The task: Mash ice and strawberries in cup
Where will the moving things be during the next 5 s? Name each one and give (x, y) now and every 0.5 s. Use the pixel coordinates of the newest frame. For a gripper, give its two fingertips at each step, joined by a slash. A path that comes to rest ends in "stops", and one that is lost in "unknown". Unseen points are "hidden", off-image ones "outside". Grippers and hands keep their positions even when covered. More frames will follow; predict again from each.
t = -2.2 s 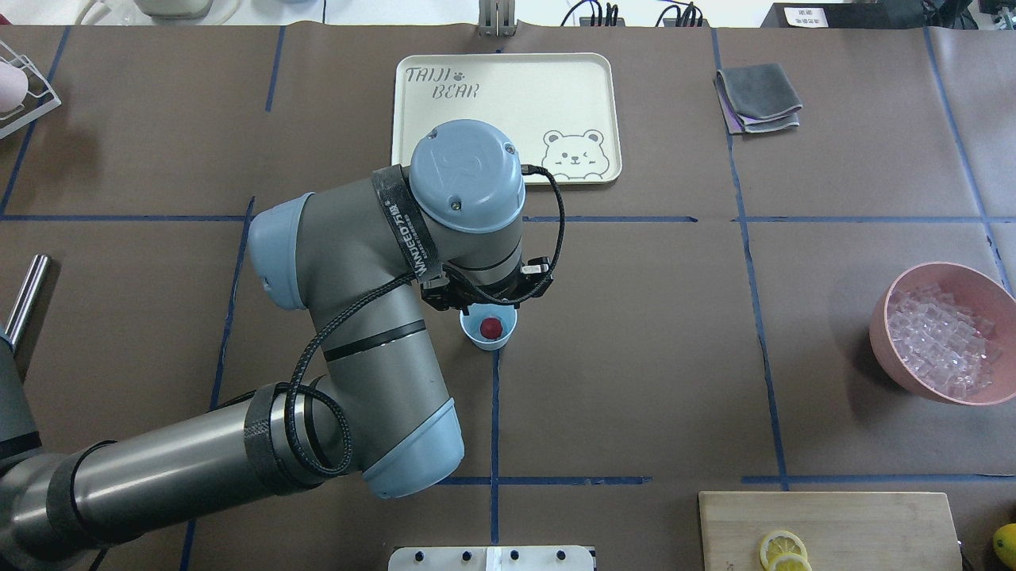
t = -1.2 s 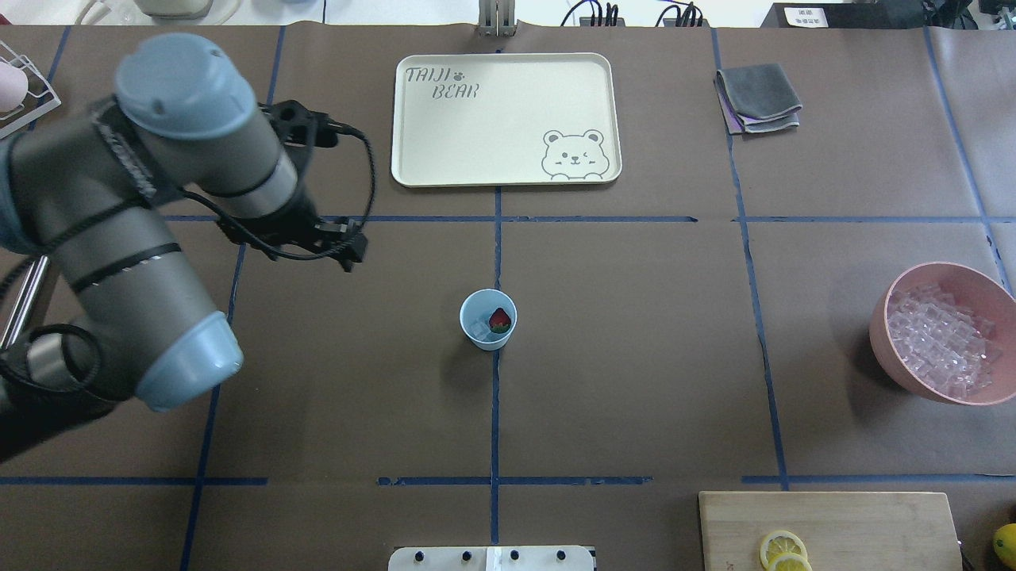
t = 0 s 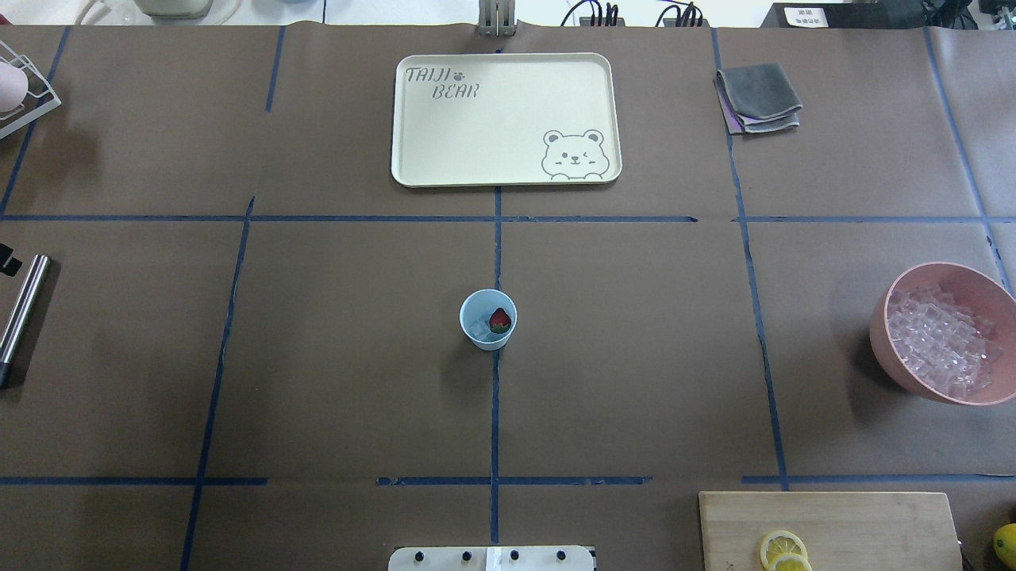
steel muddler with black tip: (22, 320) (22, 320) (22, 320) (22, 320) (22, 320) (22, 320) (31, 308) (44, 291) (56, 274) (151, 201) (274, 170)
robot's left gripper: outside/(16, 268) outside/(36, 258) (1, 257)/(52, 262) (21, 272)/(70, 277) (21, 276)/(68, 281) (17, 280)/(64, 285) (15, 283)/(60, 288) (36, 284)/(52, 286) (77, 239)/(91, 244) (172, 154)/(182, 166) (294, 125)/(301, 142)

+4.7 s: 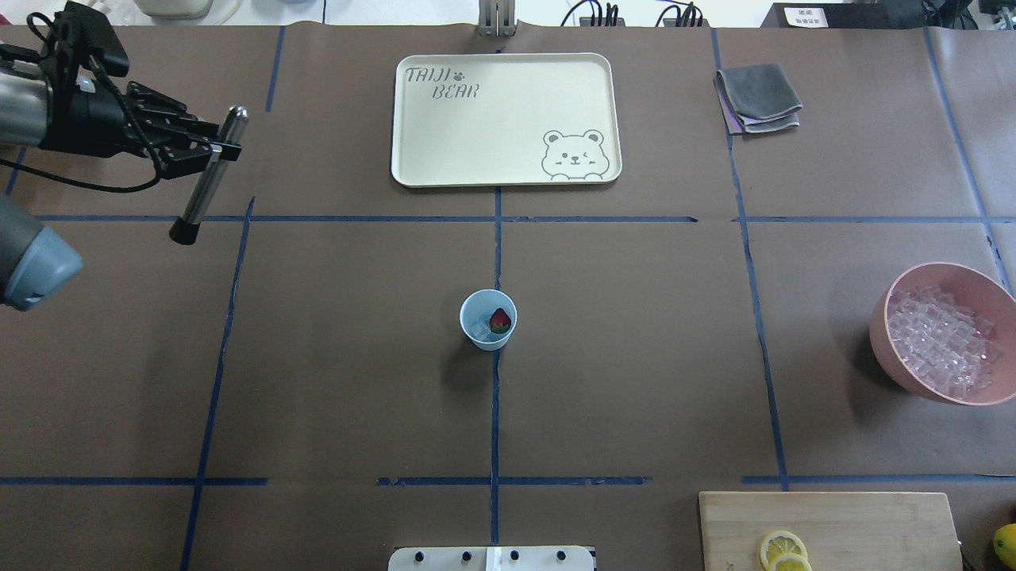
steel muddler with black tip: (209, 174) (327, 166) (431, 224) (489, 271) (487, 275) (480, 288) (485, 294) (488, 276) (486, 245) (485, 215) (409, 214)
robot's left gripper: (230, 139)/(239, 153) (343, 127)/(348, 147) (442, 195)/(447, 218) (497, 241)/(505, 265) (497, 241)/(505, 264) (486, 262)/(493, 283) (490, 275)/(497, 296) (491, 242)/(500, 263) (497, 194)/(508, 215) (503, 182)/(517, 203) (437, 179)/(451, 198)

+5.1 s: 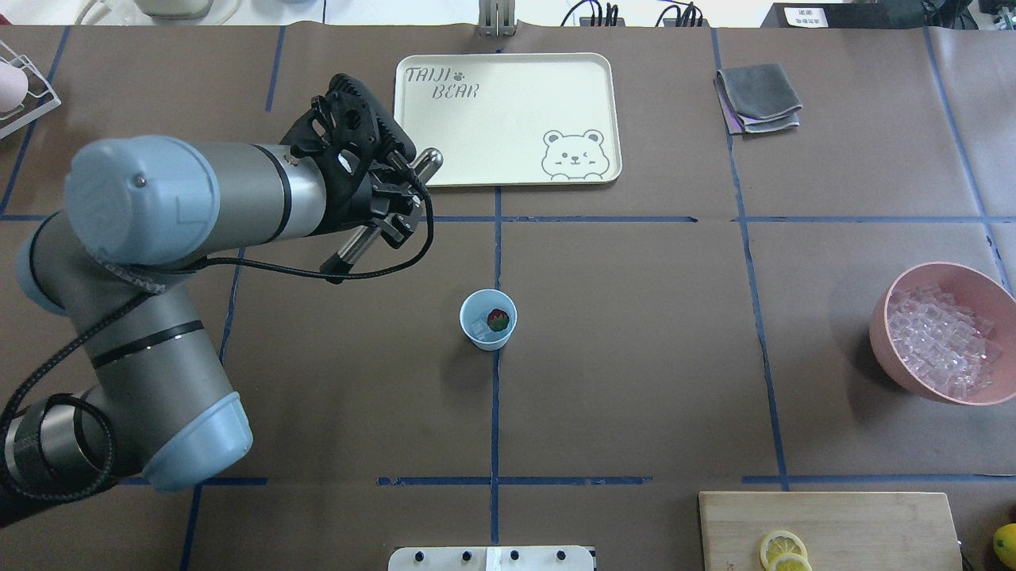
steel muddler with black tip: (383, 216) (231, 181) (87, 160) hidden hidden hidden hidden (8, 301) (12, 304) (18, 308) (21, 309)
robot's left gripper: (408, 177)/(422, 195) (275, 147)/(287, 166) (121, 117)/(141, 132) (11, 136)/(35, 142) outside/(3, 191) outside outside/(15, 238) (17, 265)/(34, 265) (12, 268)/(46, 270) outside/(45, 252) outside

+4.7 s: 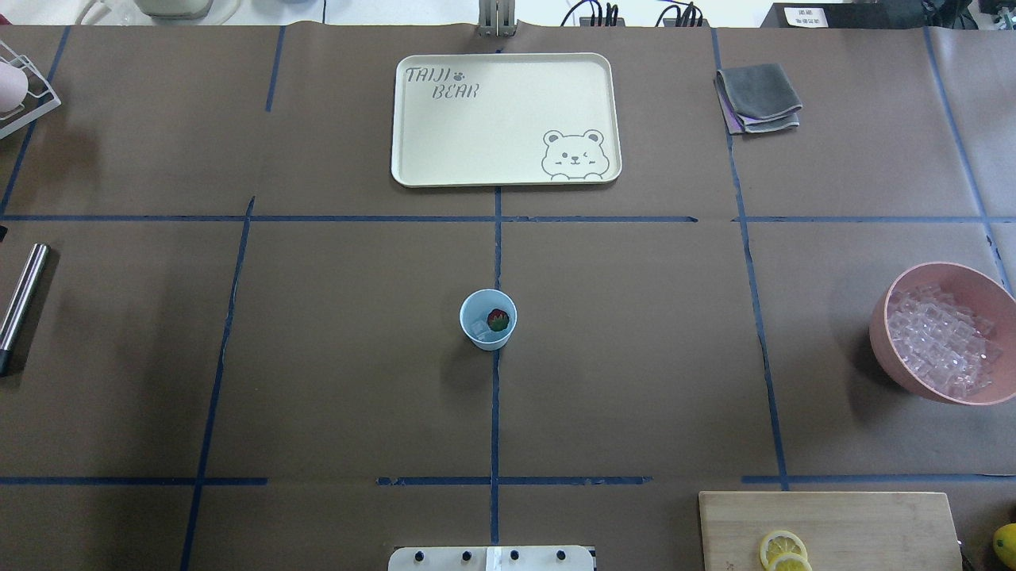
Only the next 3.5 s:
robot's left gripper: outside/(6, 237) outside outside outside outside stops

